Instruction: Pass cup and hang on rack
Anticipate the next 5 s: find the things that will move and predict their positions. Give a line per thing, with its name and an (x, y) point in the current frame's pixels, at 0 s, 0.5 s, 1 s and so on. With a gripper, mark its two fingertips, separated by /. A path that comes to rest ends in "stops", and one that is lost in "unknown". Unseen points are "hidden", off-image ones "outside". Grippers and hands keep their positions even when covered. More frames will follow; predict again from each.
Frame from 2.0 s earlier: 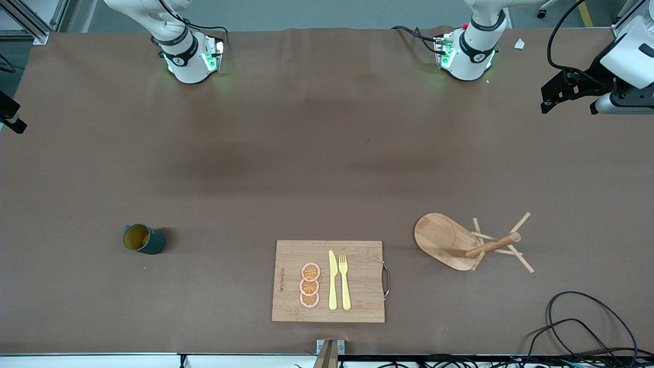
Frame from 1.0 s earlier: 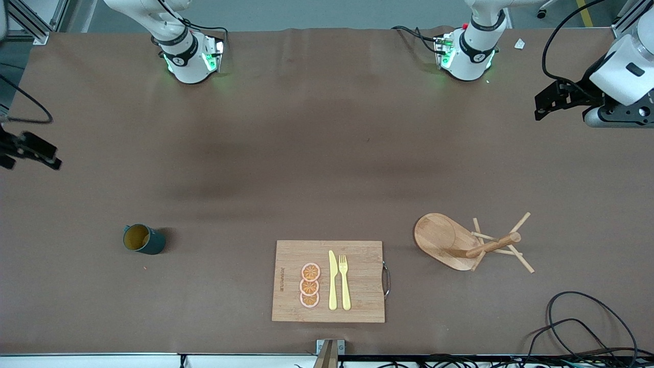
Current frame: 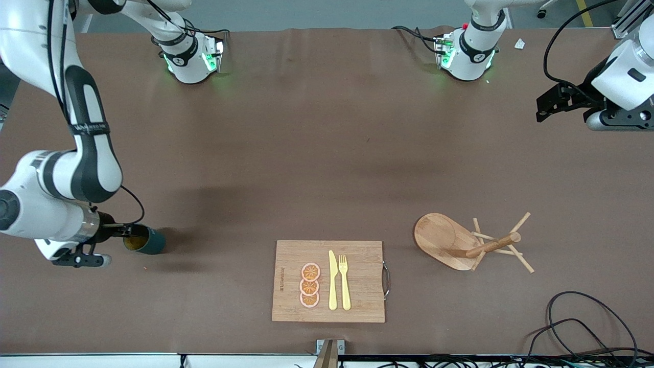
dark teal mug: (144, 239) (145, 240) (144, 241) (177, 232) (259, 211) (321, 198) (344, 196) stops
robot's left gripper: (539, 119)/(583, 119) (546, 122)/(589, 122) (556, 118)/(599, 116) (559, 116)/(603, 113) (559, 116)/(603, 113) (559, 116)/(603, 113) (558, 113)/(601, 111) (549, 111)/(592, 107) (492, 138)/(532, 129) (431, 148)/(470, 137) (364, 158)/(395, 146)
robot's right gripper: (115, 233)/(144, 234) (137, 240)/(156, 241) (146, 241)/(149, 241) (172, 234)/(173, 234) (263, 212)/(264, 212) (349, 194)/(350, 195) (352, 197)/(353, 197) (297, 215)/(318, 222) (190, 229)/(223, 234) (93, 229)/(129, 230) (51, 212)/(90, 212)

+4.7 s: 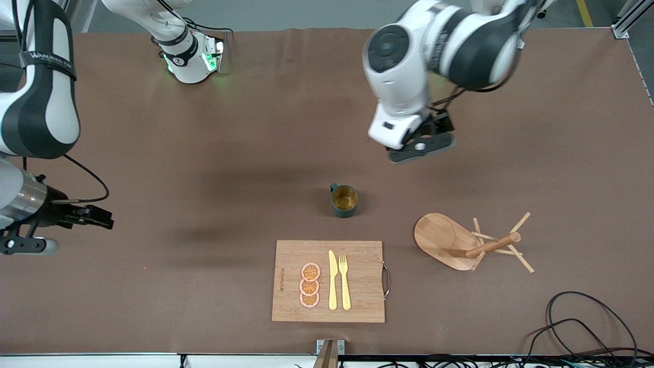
dark teal mug: (343, 200) (343, 200) (343, 200) (343, 200) (343, 200) (343, 200) (343, 201) (342, 201) (347, 212) (372, 215) (406, 219)
robot's left gripper: (403, 150)/(439, 139) (345, 167)/(373, 155) (321, 173)/(344, 158) (322, 181)/(342, 166) (328, 190)/(345, 177) (329, 192)/(343, 182) (332, 193)/(342, 186) (333, 193)/(338, 189) (334, 203)/(339, 199) (352, 205)/(356, 200) (397, 209)/(399, 202)
robot's right gripper: (71, 224)/(109, 225) (40, 197)/(80, 196) outside/(44, 158) outside/(41, 149) outside/(37, 149) stops

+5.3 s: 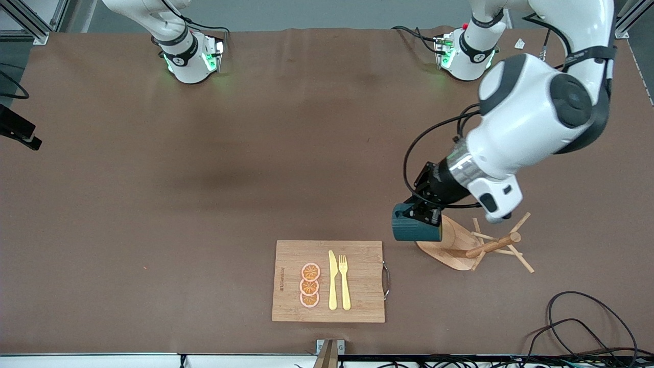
dark teal mug: (417, 223) (433, 229) (439, 229) (443, 222) (449, 229) (456, 233) (464, 235) (469, 237) stops
robot's left gripper: (406, 215)/(406, 206) (432, 224)/(430, 215) (439, 221)/(439, 212) (446, 211)/(447, 203) (454, 222)/(455, 214) (463, 228)/(463, 220) (472, 232)/(472, 223) (476, 233)/(475, 225) (482, 237)/(481, 228) stops

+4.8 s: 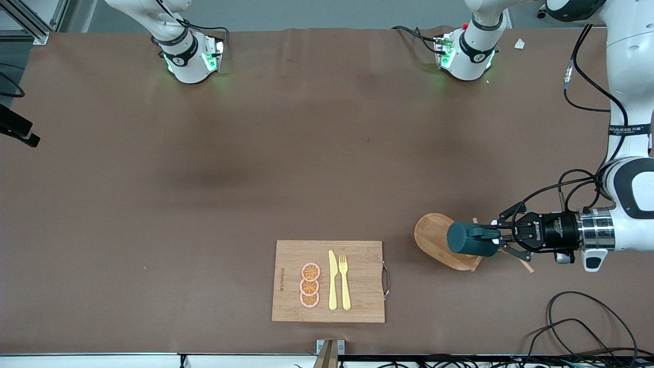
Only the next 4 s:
robot's left gripper: (482, 238)/(481, 230) (486, 242)/(484, 227) (504, 252)/(498, 213) (498, 229)/(497, 191) (477, 214)/(495, 189) (508, 202)/(545, 190) (570, 140)/(619, 133) (566, 126)/(611, 121) (562, 116)/(605, 111)

